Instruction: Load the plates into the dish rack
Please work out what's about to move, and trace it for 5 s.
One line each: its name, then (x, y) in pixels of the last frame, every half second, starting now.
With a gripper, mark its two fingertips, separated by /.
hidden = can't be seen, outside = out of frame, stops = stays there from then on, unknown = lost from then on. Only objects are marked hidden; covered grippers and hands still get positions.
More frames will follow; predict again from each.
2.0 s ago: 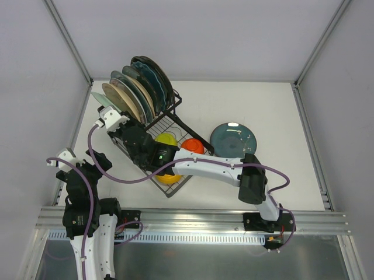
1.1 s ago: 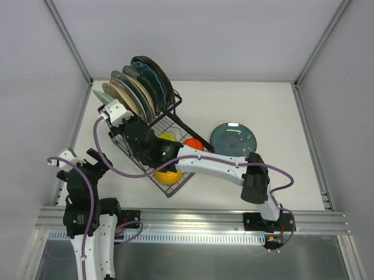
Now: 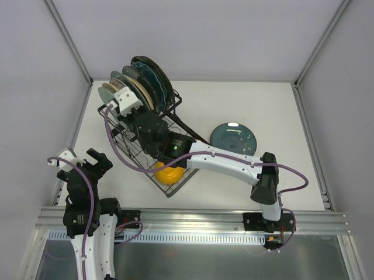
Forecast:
dark teal plate with white speckles: (233, 143) (233, 143) (233, 143) (233, 143) (233, 143) (233, 143) (233, 143) (231, 140) (239, 142) (245, 129) (223, 133)
robot's left gripper: (83, 167)/(103, 153) (84, 167)/(103, 153) (84, 166)/(104, 152) (87, 165)/(106, 152) (89, 163)/(109, 152) (91, 162)/(112, 152) stops
robot's right gripper: (129, 101)/(134, 97) (139, 93)/(146, 89) (177, 86)/(200, 81) (238, 109)/(261, 114) (259, 140)/(276, 152) (250, 148)/(260, 160) (246, 147)/(251, 155) (245, 149)/(245, 149) (253, 149)/(253, 150) (267, 135)/(268, 135) (247, 136)/(247, 136)

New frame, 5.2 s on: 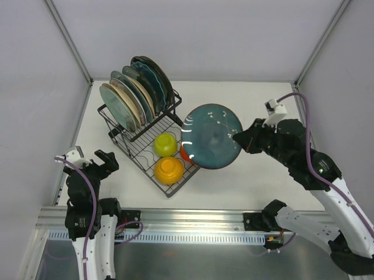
dark teal plate with white speckles: (212, 136) (166, 145) (136, 136) (112, 115) (101, 101) (102, 99) (104, 101) (106, 107) (107, 109) (109, 110) (110, 111)
robot's right gripper: (236, 135)/(236, 135) (190, 137)/(190, 136) (162, 128)/(162, 128) (137, 111)/(137, 111) (122, 100)/(123, 100) (123, 102)/(124, 102) (123, 105)/(123, 105) (122, 111)/(122, 110) stops

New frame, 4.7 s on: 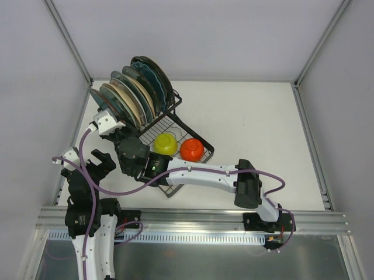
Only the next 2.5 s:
robot's right gripper: (121, 112)/(122, 111) (118, 112)/(124, 110) (116, 111)/(129, 104) (111, 111)/(132, 100) (130, 113)/(155, 97) (222, 95)/(250, 92)

